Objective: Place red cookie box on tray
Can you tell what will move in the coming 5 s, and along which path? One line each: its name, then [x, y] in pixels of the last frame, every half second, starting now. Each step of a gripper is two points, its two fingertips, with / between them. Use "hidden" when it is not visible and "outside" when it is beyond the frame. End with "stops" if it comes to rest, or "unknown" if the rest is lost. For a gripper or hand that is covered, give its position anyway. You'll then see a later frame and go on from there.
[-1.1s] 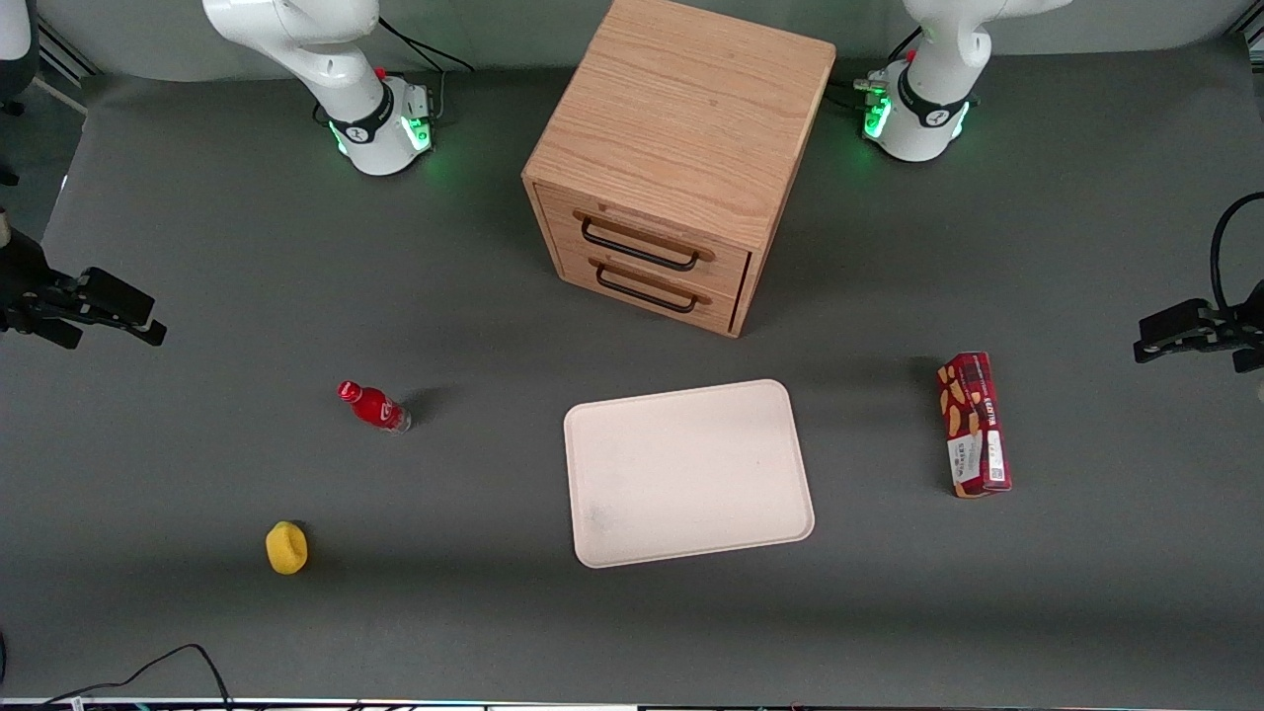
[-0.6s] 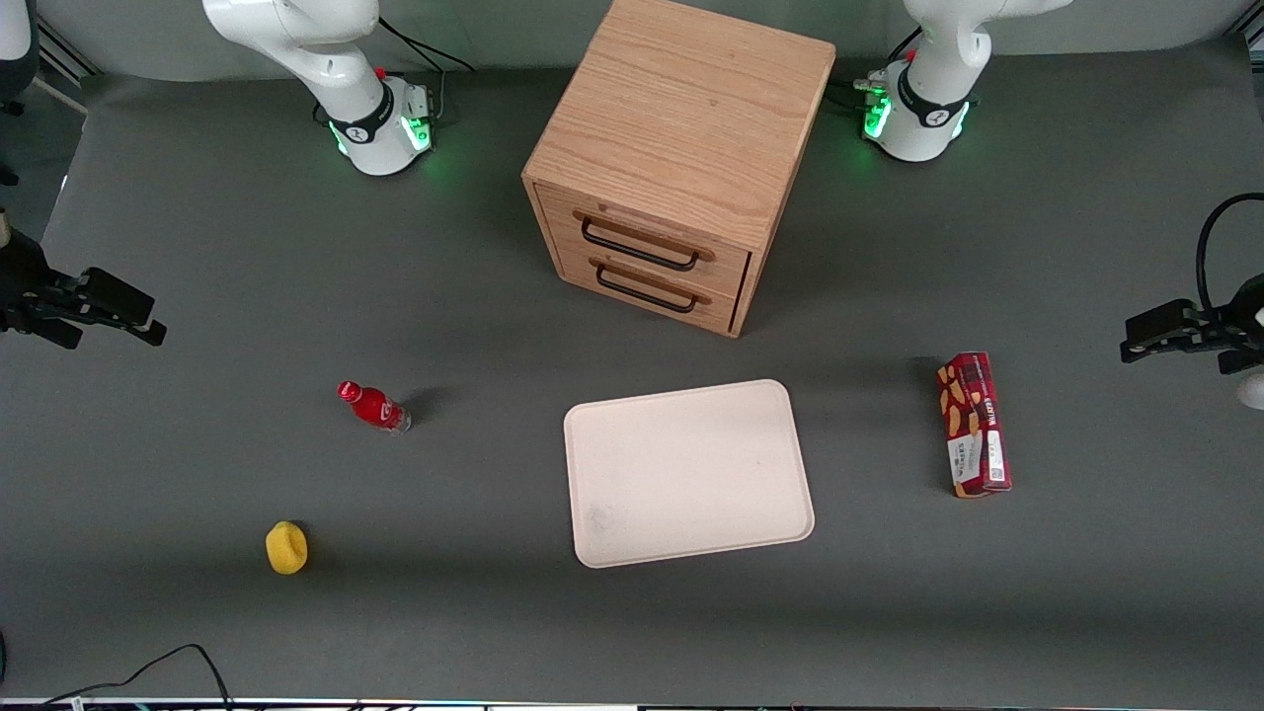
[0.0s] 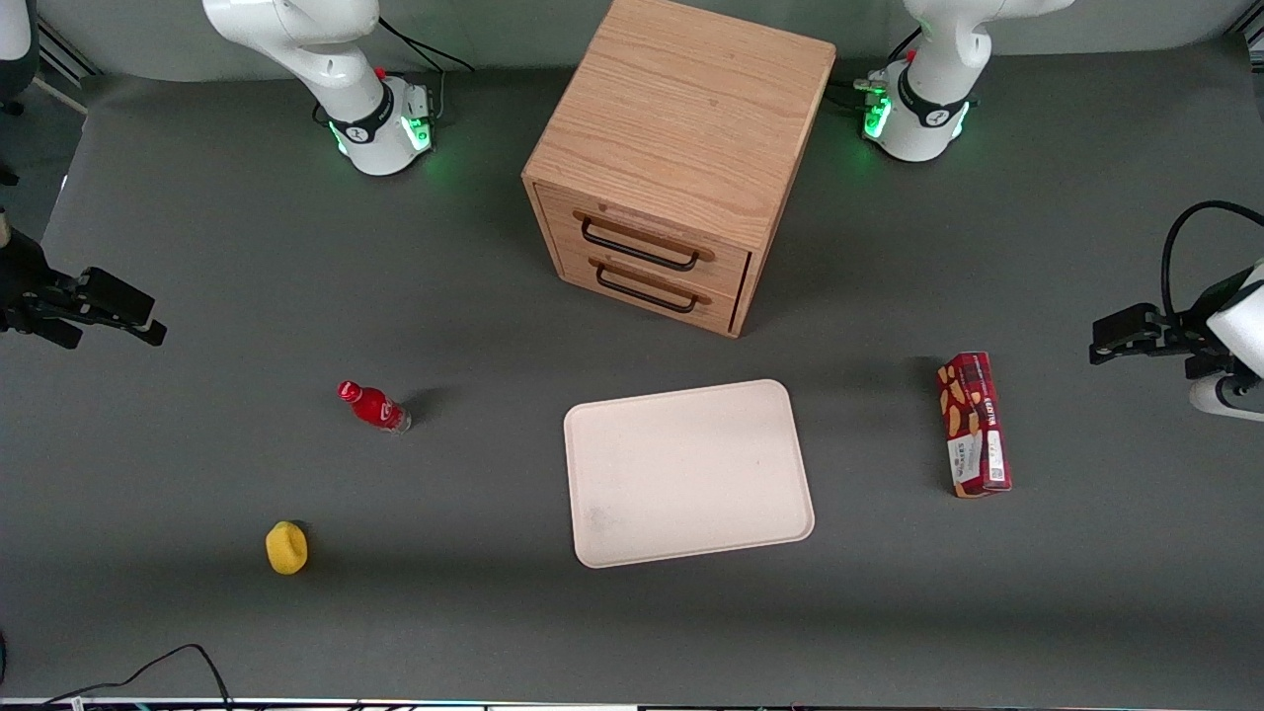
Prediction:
red cookie box: [974, 425] [974, 425] [974, 425] [974, 425] [974, 425] [974, 425] [974, 425] [970, 425] [966, 426] [898, 428] [824, 427]
gripper: [1095, 356]/[1184, 370] [1089, 358]/[1176, 371] [1069, 360]/[1152, 373] [998, 392]/[1063, 401] [959, 417]/[1017, 424] [956, 425]/[1013, 434] [957, 424]/[1013, 434] [957, 425]/[1011, 434] [972, 431]/[981, 433] [926, 438]/[931, 438] [831, 432]/[836, 432]

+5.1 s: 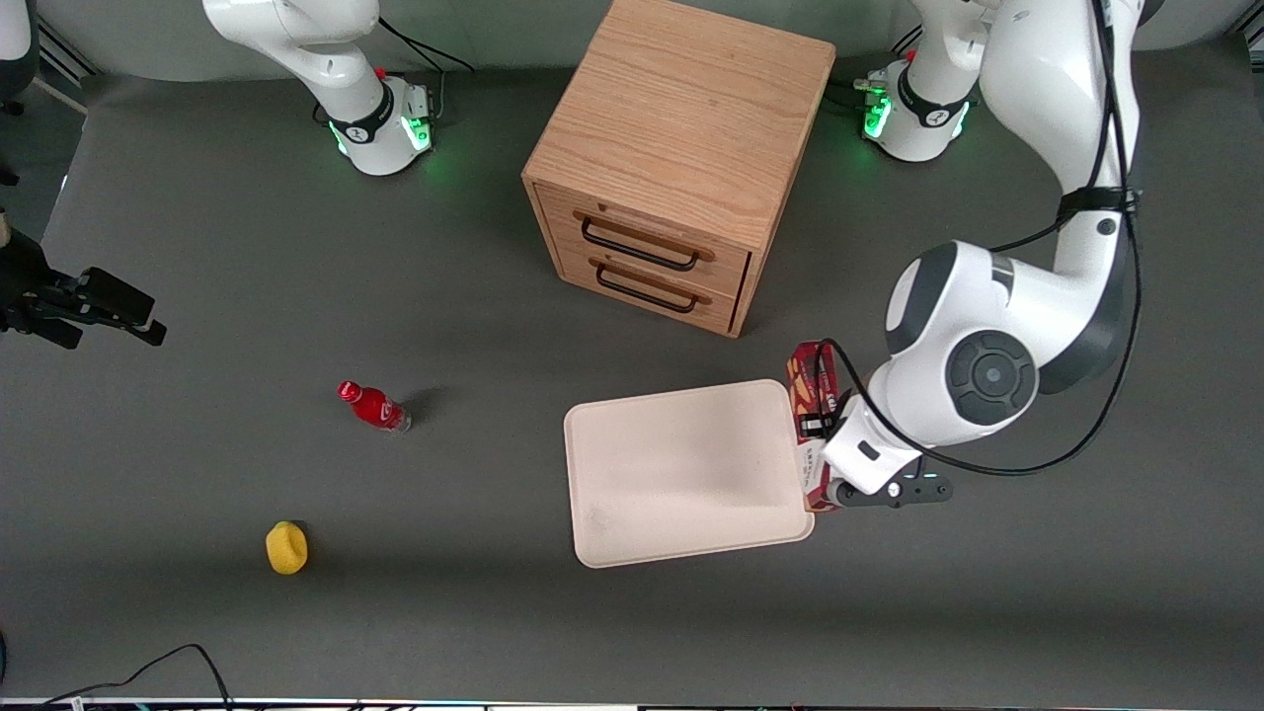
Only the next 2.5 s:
red cookie box: [816, 427] [779, 452] [757, 464] stops
gripper: [826, 433]/[832, 433] [784, 461]/[789, 460] [760, 476]/[768, 476] [761, 477]/[811, 471] [826, 472]/[892, 458] [978, 433]/[1054, 431]

